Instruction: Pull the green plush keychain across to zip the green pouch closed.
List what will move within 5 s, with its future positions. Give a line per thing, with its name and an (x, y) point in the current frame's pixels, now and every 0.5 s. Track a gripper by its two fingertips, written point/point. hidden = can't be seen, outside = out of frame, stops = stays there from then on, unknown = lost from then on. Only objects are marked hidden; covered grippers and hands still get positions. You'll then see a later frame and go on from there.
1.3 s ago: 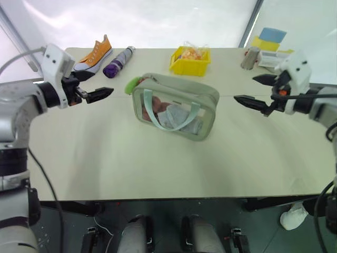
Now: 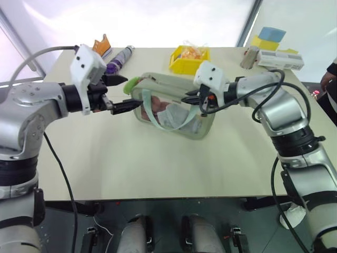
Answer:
green pouch: (174, 106) (168, 112) (168, 115) (167, 114) stops
green plush keychain: (132, 85) (125, 98) (122, 101) (121, 95) (121, 88) (143, 85) (153, 90) (153, 91) (155, 90) (160, 87) (170, 82)
left gripper: (128, 80)/(143, 102) (117, 81)/(133, 103) (106, 86)/(120, 103) (111, 88)/(120, 98) (117, 91)/(120, 93) (124, 82)/(132, 96) (124, 91)/(132, 106) (125, 104)/(129, 108) stops
right gripper: (185, 94)/(181, 100) (182, 99)/(179, 114) (196, 97)/(192, 113) (199, 102)/(194, 113) (201, 106)/(196, 112) (198, 106)/(193, 111) (197, 105)/(192, 110) (190, 96)/(185, 105) (172, 82)/(167, 97) (161, 79)/(158, 95) (174, 78)/(170, 88)

